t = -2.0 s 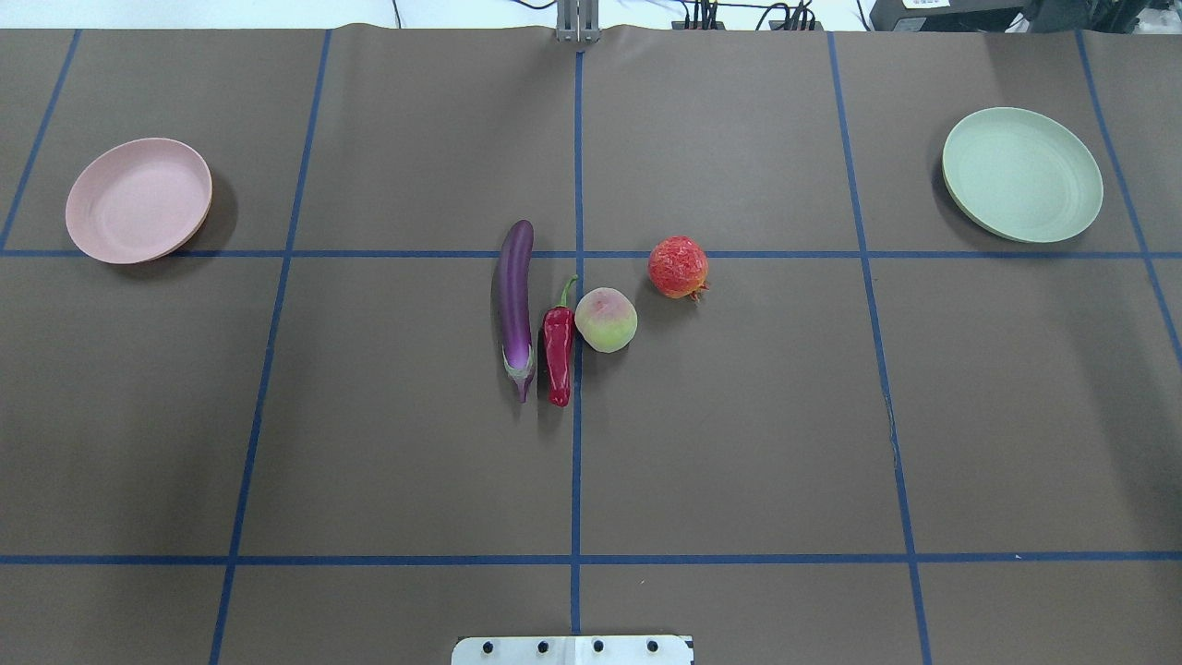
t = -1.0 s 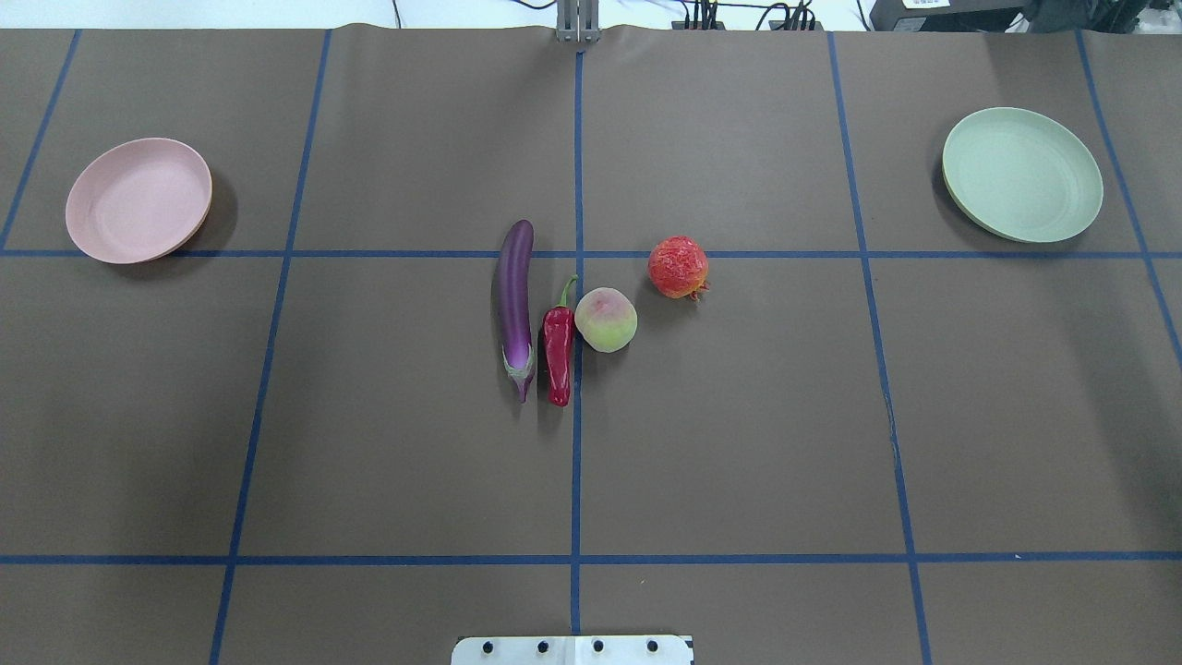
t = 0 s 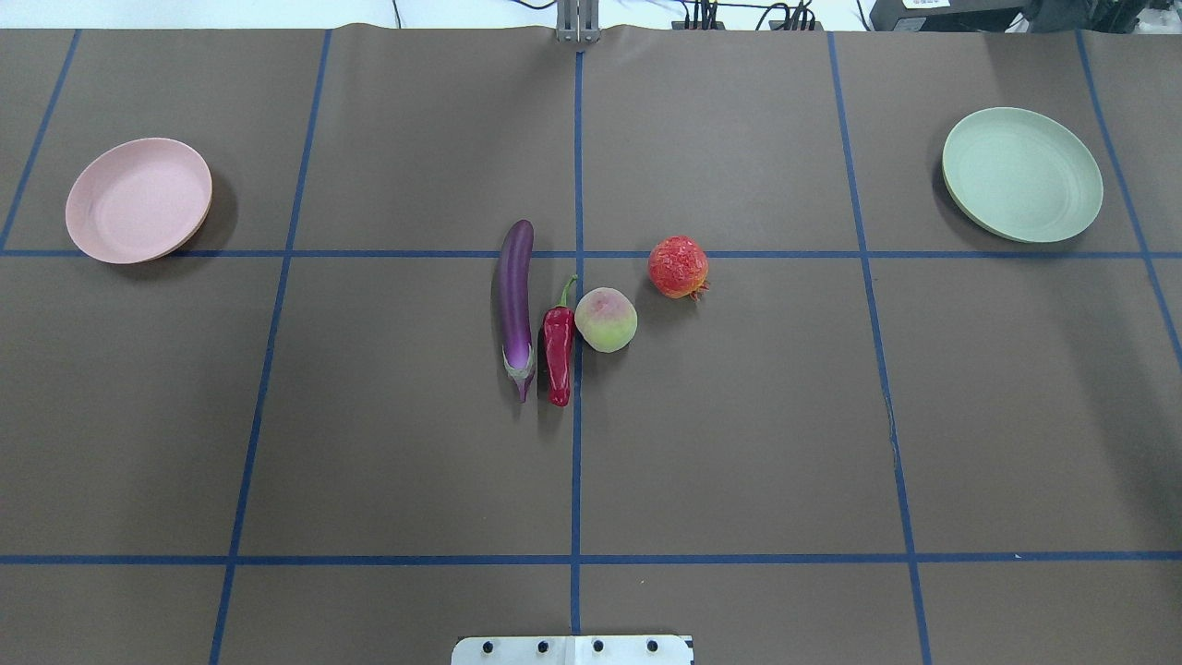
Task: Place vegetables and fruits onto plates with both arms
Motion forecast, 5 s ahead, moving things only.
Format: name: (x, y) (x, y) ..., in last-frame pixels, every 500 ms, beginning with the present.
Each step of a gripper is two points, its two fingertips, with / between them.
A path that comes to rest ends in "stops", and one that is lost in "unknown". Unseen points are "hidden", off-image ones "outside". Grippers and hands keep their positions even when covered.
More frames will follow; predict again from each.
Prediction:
purple eggplant: (517, 307) (517, 307) (517, 307) (517, 307) (517, 307) (517, 307) (517, 307) (517, 307) (519, 307) (521, 300) (505, 274)
robot's left gripper: outside outside outside/(21, 36) (165, 84)/(265, 81) (337, 153)/(423, 141) (435, 185)/(509, 173) (470, 219)/(536, 208) (485, 246)/(546, 239) (496, 265)/(547, 260) (512, 271)/(539, 268) (497, 240)/(523, 237)
robot's right gripper: outside outside outside outside outside outside outside outside outside outside (1037, 6)/(1129, 48)

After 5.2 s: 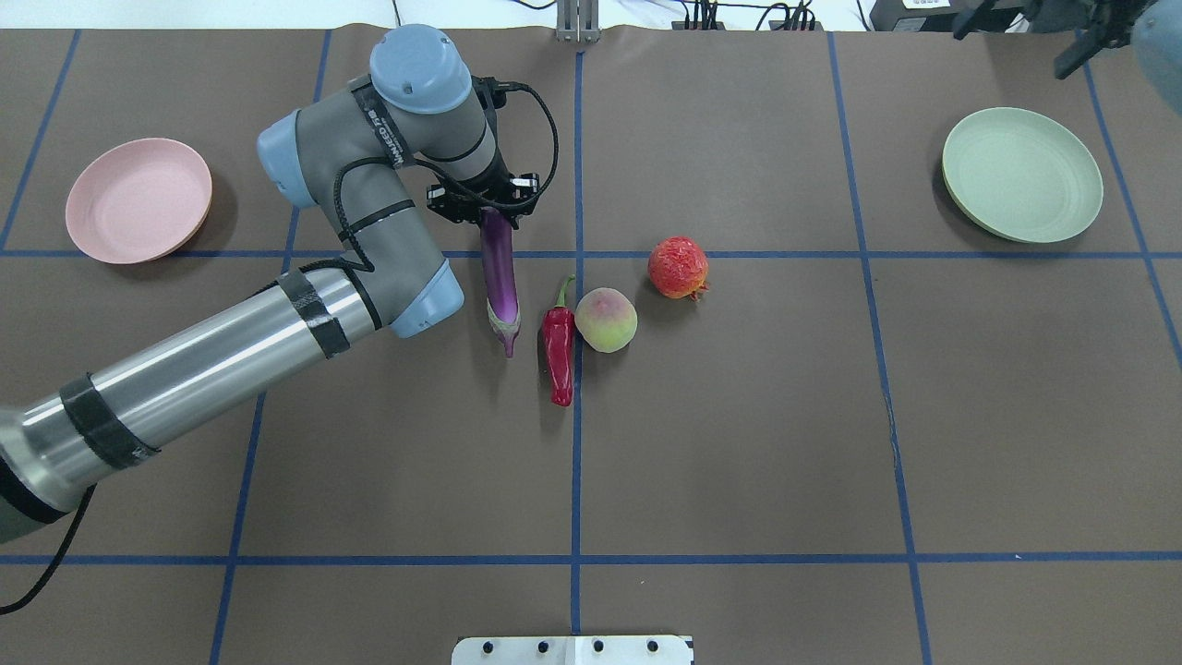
purple eggplant: (499, 262) (482, 237) (457, 197) (378, 155) (298, 113) (231, 82) (194, 80) (170, 82) (156, 85) (131, 99) (108, 122)
robot's left gripper: (488, 227)/(515, 224) (473, 203)/(500, 200) (448, 168)/(474, 165) (386, 123)/(413, 120) (289, 77)/(318, 77) (229, 50)/(258, 52) (193, 44)/(223, 48) (168, 52)/(199, 57) (161, 52)/(191, 56) (136, 61)/(167, 67) (108, 84)/(138, 92)
robot's right gripper: (953, 38)/(1046, 73) (779, 126)/(865, 149) (705, 180)/(784, 194) (671, 195)/(742, 206) (645, 203)/(713, 211) (631, 224)/(699, 229) (633, 245)/(699, 247) (641, 251)/(706, 252) (644, 258)/(709, 259) (644, 274)/(707, 274) (652, 258)/(709, 260)

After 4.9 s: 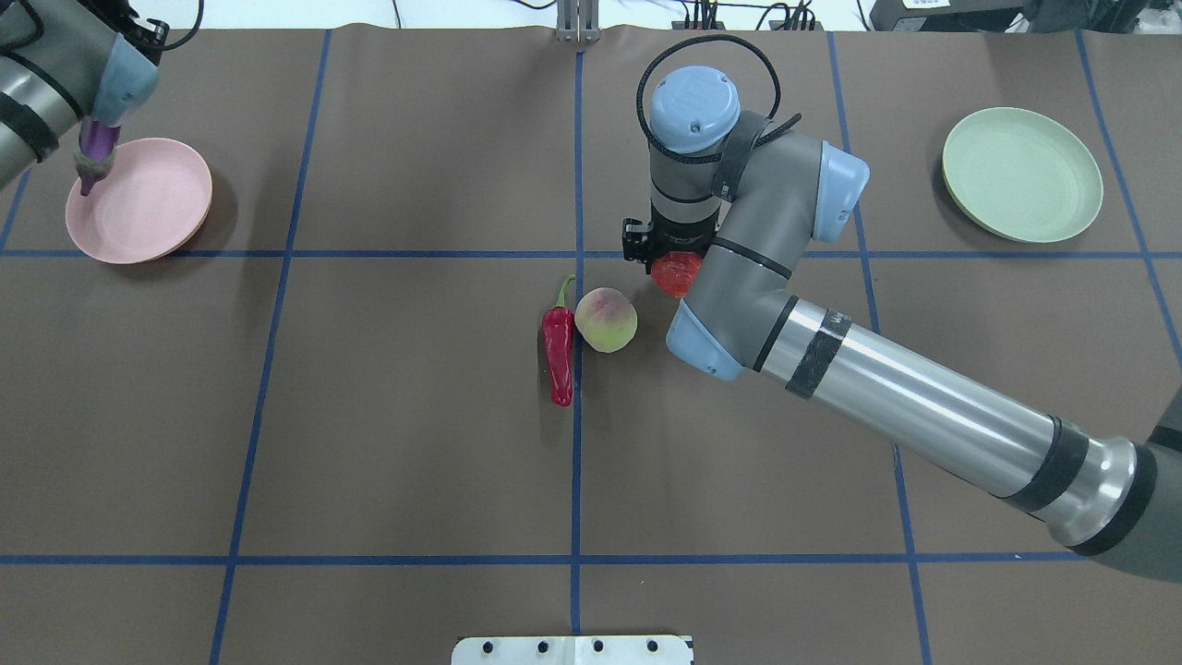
purple eggplant: (111, 111) (98, 158) (96, 192) hidden (81, 190) (81, 190) (81, 190) hidden hidden hidden (81, 190)
red pomegranate: (678, 268) (696, 220) (718, 173) (747, 122) (787, 101) (864, 84) (930, 84) (967, 99) (989, 119) (1012, 139) (1011, 146)
robot's left gripper: (115, 74)/(145, 81) (103, 123)/(132, 131) (108, 154)/(136, 164) (83, 143)/(144, 166) (54, 100)/(127, 123) (47, 34)/(133, 56) outside/(190, 1) (215, 4)/outside (352, 79)/(450, 62) (393, 121)/(489, 106) (421, 174)/(513, 165)
robot's right gripper: (651, 268)/(707, 269) (665, 220)/(723, 225) (684, 172)/(744, 178) (711, 119)/(773, 129) (752, 99)/(815, 106) (825, 87)/(889, 84) (902, 90)/(966, 77) (940, 105)/(1001, 89) (977, 124)/(1038, 105) (991, 149)/(1051, 129) (967, 157)/(1035, 138)

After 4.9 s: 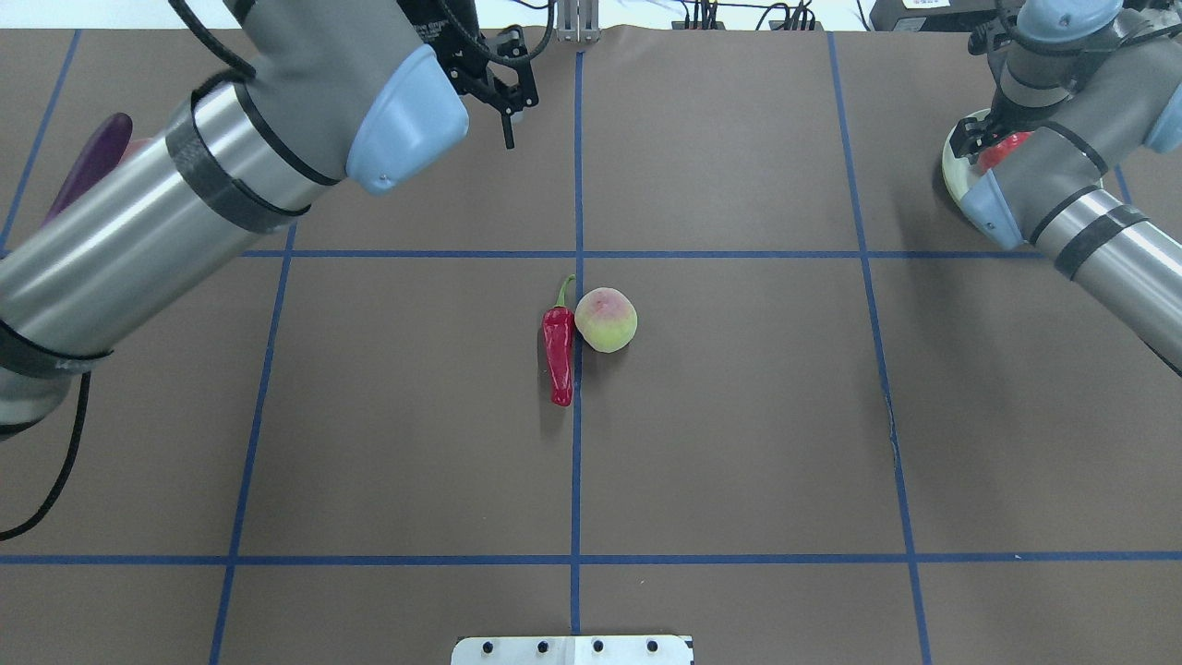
red chili pepper: (558, 347) (558, 347) (558, 347) (558, 347) (558, 347) (558, 347) (558, 340) (525, 283) (465, 219) (386, 174) (307, 130)
robot's left gripper: (412, 156)/(505, 145) (456, 235)/(542, 227) (493, 310)/(574, 300) (517, 350)/(591, 341) (534, 369)/(603, 361) (531, 380)/(585, 374) (554, 369)/(572, 367) (524, 317)/(542, 314) (466, 255)/(485, 253) (397, 197)/(417, 196) (310, 153)/(330, 155)
robot's right gripper: (972, 158)/(1040, 138) (958, 144)/(1026, 128) (945, 115)/(1013, 107) (955, 69)/(1027, 72) (974, 32)/(1051, 43) (979, 11)/(1057, 32) outside/(1060, 23) outside outside/(920, 31) (709, 99)/(792, 122) (624, 186)/(703, 197)

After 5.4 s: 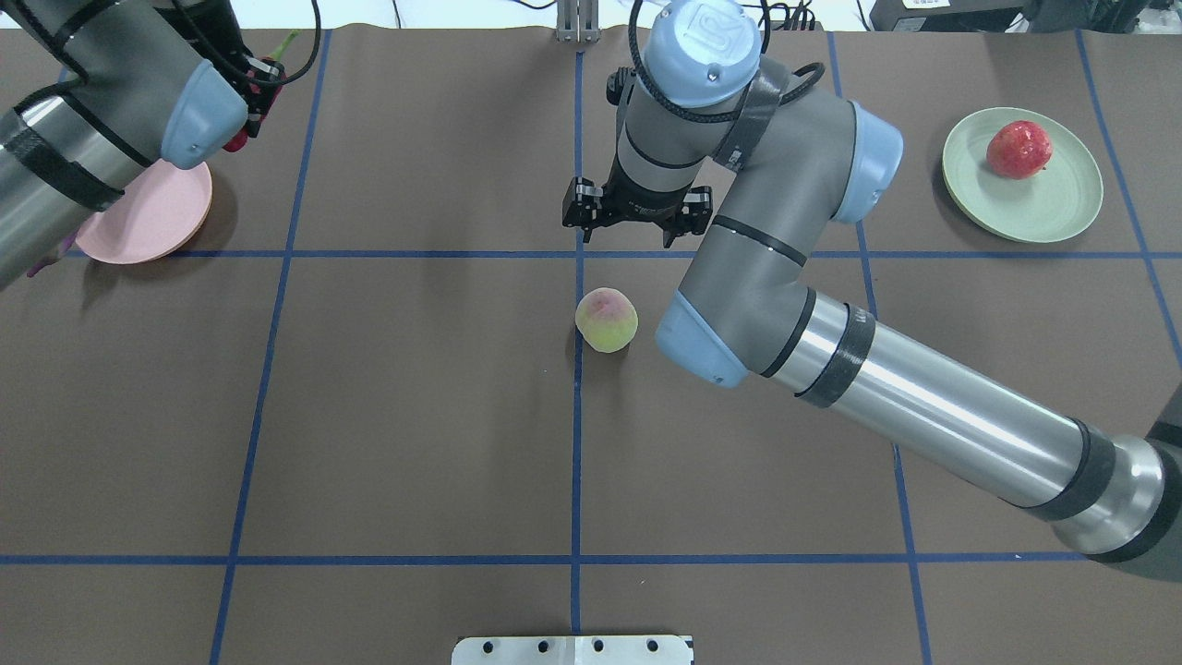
red chili pepper: (246, 96) (201, 97) (165, 104) (148, 124) (139, 140) (139, 156) hidden (133, 172) hidden hidden (129, 177)
green-pink peach: (606, 320) (606, 320) (606, 320) (606, 320) (606, 320) (608, 320) (611, 320) (610, 316) (621, 258) (717, 172) (854, 129)
robot's left gripper: (235, 131)/(256, 134) (167, 122)/(188, 127) (126, 130)/(147, 138) (112, 147)/(132, 155) (103, 158)/(123, 166) (104, 175)/(123, 183) (92, 172)/(128, 188) (81, 146)/(152, 180) (92, 135)/(163, 169) (110, 140)/(180, 172) (107, 146)/(179, 175)
robot's right gripper: (589, 234)/(662, 238) (578, 276)/(649, 275) (577, 293)/(646, 290) (577, 302)/(646, 298) (576, 313)/(644, 308) (579, 317)/(645, 312) (579, 319)/(645, 313) (580, 313)/(634, 308) (589, 252)/(649, 252) (673, 158)/(741, 161) (835, 125)/(900, 112)

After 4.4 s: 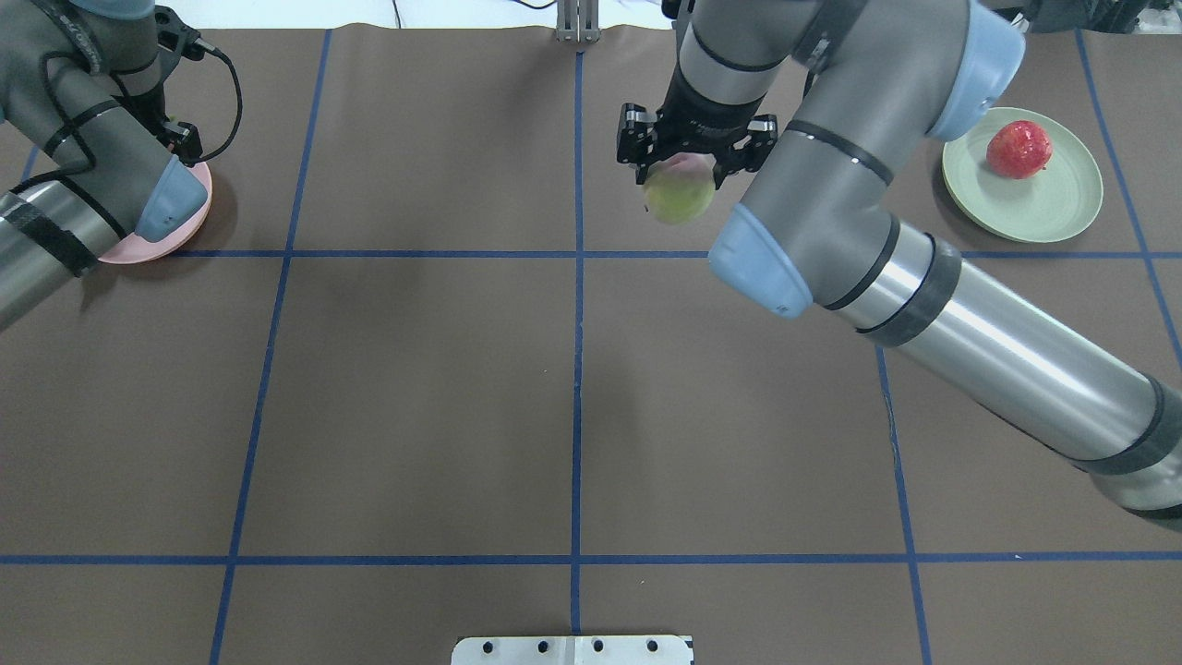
green-pink peach: (678, 187) (832, 130) (920, 128) (986, 133) (1008, 155) (1030, 186) (1027, 201) stops
robot's left gripper: (103, 136)/(173, 170) (115, 150)/(186, 180) (51, 111)/(130, 138) outside outside outside outside outside outside outside outside
robot's right gripper: (643, 179)/(709, 183) (793, 128)/(860, 120) (917, 122)/(980, 102) (950, 139)/(1006, 119) (986, 171)/(1039, 153) (997, 195)/(1049, 179) (1002, 198)/(1063, 182) (1079, 182)/(1142, 177) (1158, 184)/outside outside outside

